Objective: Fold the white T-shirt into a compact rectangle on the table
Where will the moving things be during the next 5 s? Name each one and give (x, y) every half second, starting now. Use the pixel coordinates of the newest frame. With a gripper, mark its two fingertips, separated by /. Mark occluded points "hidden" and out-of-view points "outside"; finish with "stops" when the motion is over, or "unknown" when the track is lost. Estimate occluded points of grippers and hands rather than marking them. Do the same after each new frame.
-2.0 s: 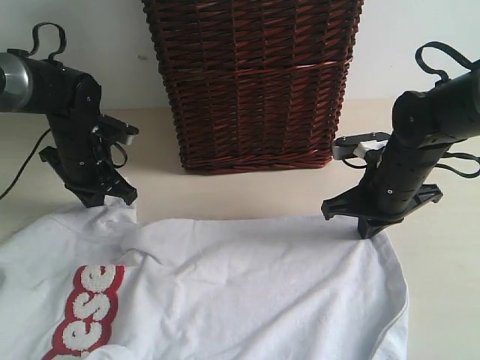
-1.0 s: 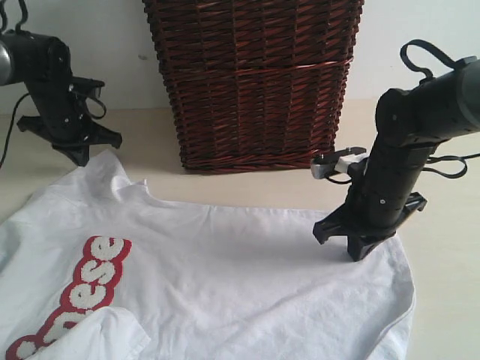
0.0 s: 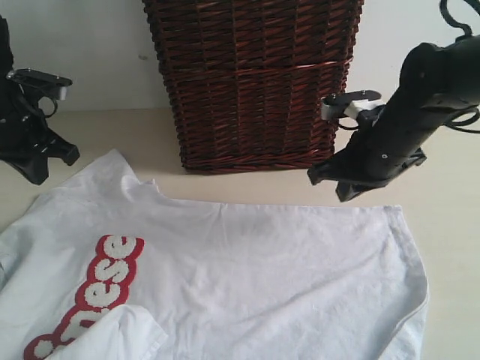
white T-shirt with red lettering: (205, 274) (233, 272) (253, 268) (267, 264) (257, 264) (251, 264) (240, 264) (203, 261) (211, 263) (235, 263) (235, 263)
robot's left gripper: (41, 180)/(42, 180) (1, 205)/(2, 205) (68, 294)/(82, 304) (69, 308)/(69, 308) (42, 287)/(48, 291) (34, 327)/(60, 346) (7, 338)/(8, 338) outside outside (131, 289)/(159, 316) (104, 358)/(105, 358)
robot's right gripper: (338, 198)/(339, 198) (370, 290)/(370, 290) (316, 233)/(316, 233) (318, 256)/(318, 256) (328, 248)/(328, 248) (332, 252)/(332, 252) (333, 254)/(333, 254) (336, 256)/(337, 256) (373, 281)/(373, 281) (399, 285)/(399, 285) (398, 284)/(398, 284)

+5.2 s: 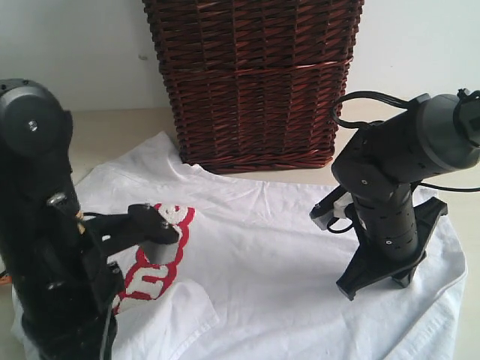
white T-shirt with red lettering: (235, 263) (235, 263) (234, 263) (234, 264) (235, 265) (235, 265) (249, 272) (262, 278) (245, 276) (204, 265) (216, 268)
robot's left gripper: outside (150, 299)/(178, 332) outside outside (31, 349)/(31, 350) (8, 330)/(9, 330) (19, 325)/(20, 325) (161, 269)/(161, 269) (110, 244)/(111, 244) (41, 257)/(42, 257) (47, 175)/(48, 175)
robot's right gripper: (398, 284)/(398, 284) (396, 283)/(397, 283) (394, 282)/(394, 282) (394, 282)/(394, 282) (355, 294)/(355, 294) (386, 341)/(386, 340) (394, 298)/(395, 297) (377, 290)/(377, 290) (317, 225)/(318, 225) (317, 246)/(317, 246) outside

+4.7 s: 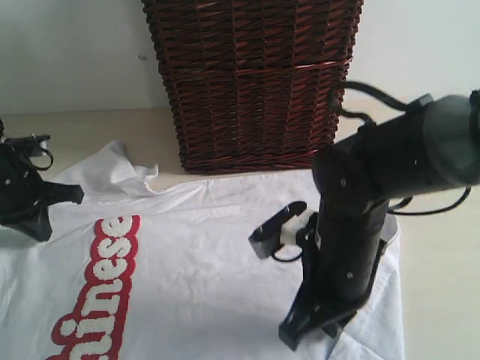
white T-shirt with red lettering: (204, 265) (223, 270) (227, 270) (227, 270) (227, 270) (227, 270) (227, 270) (228, 270) (233, 270) (236, 269) (237, 268)
robot's left gripper: (48, 237)/(49, 237) (54, 185)/(54, 185) (73, 182)/(73, 182) (79, 181)/(79, 181) (84, 182)/(85, 182) (85, 182)/(85, 182) (85, 182)/(85, 182) (85, 182)/(86, 182) (93, 185)/(94, 185) (96, 187)/(97, 187) (97, 188)/(97, 188)
robot's right gripper: (325, 330)/(326, 330) outside outside outside outside outside outside outside outside outside outside

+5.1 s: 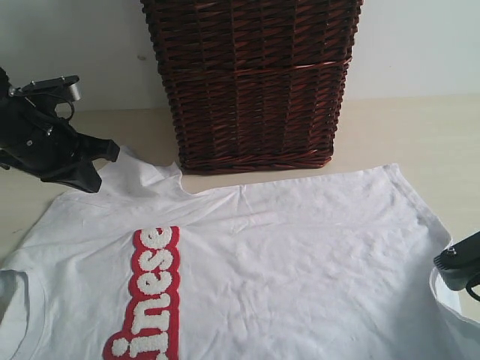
white T-shirt with red lettering: (237, 268) (241, 268) (244, 268) (255, 265) (253, 265) (253, 265) (252, 265) (251, 265) (246, 265) stops
robot's left gripper: (97, 188)/(97, 188) (97, 188)/(98, 188) (69, 259)/(70, 259) (10, 278)/(28, 305) (23, 297)/(28, 346) (13, 252)/(18, 305) (31, 282)/(24, 341) (13, 289)/(2, 348) (8, 289)/outside (10, 291)/outside (10, 291)/outside
robot's right gripper: outside outside (395, 236)/(395, 236) (403, 241)/(404, 241) (399, 241)/(399, 241) (400, 242)/(400, 242) (394, 239)/(403, 237) (390, 227)/(411, 201) outside/(467, 245) outside/(454, 255) (470, 296)/(441, 246)

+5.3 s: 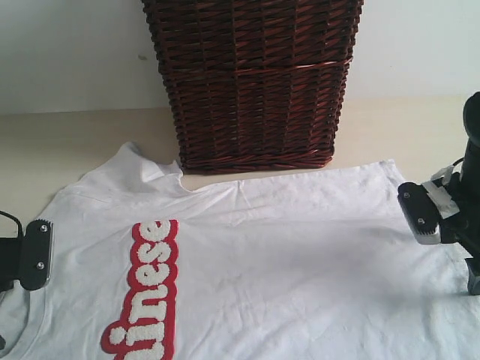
white T-shirt with red lettering: (246, 265) (246, 265) (246, 265) (246, 265) (246, 265) (245, 266) (244, 266) (236, 231) (226, 171) (224, 142) (219, 177)
robot's left gripper: (10, 291)/outside (12, 292)/(2, 350) (12, 292)/(2, 350) (12, 292)/(2, 350) (11, 299)/(3, 343) (9, 319)/(8, 322) (9, 318)/(9, 321) outside outside outside outside
robot's right gripper: (477, 293)/(450, 245) (462, 292)/(439, 245) (455, 291)/(437, 244) (453, 291)/(436, 245) (452, 291)/(436, 244) (441, 263)/(441, 261) (439, 260)/(439, 259) (453, 156)/(454, 154) outside outside outside

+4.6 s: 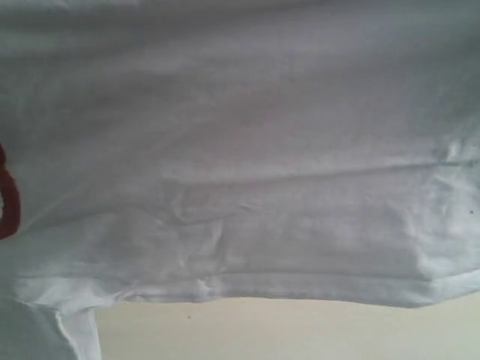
white T-shirt with red lettering: (229, 154) (216, 183) (208, 209) (210, 214) (208, 231) (210, 250) (217, 264) (220, 274) stops
robot's left gripper: outside outside outside (13, 154)/(23, 161) (92, 305)/(92, 305) outside outside outside (58, 350)/(57, 357) (113, 208)/(110, 247) (88, 212)/(96, 243)
robot's right gripper: outside outside (418, 138)/(434, 124) (392, 182)/(402, 176) (377, 226)/(377, 226) (388, 284)/(388, 284) (383, 198)/(383, 198) (379, 184)/(379, 184) (377, 182)/(377, 182) (376, 179)/(376, 178) (375, 177)/(375, 177)

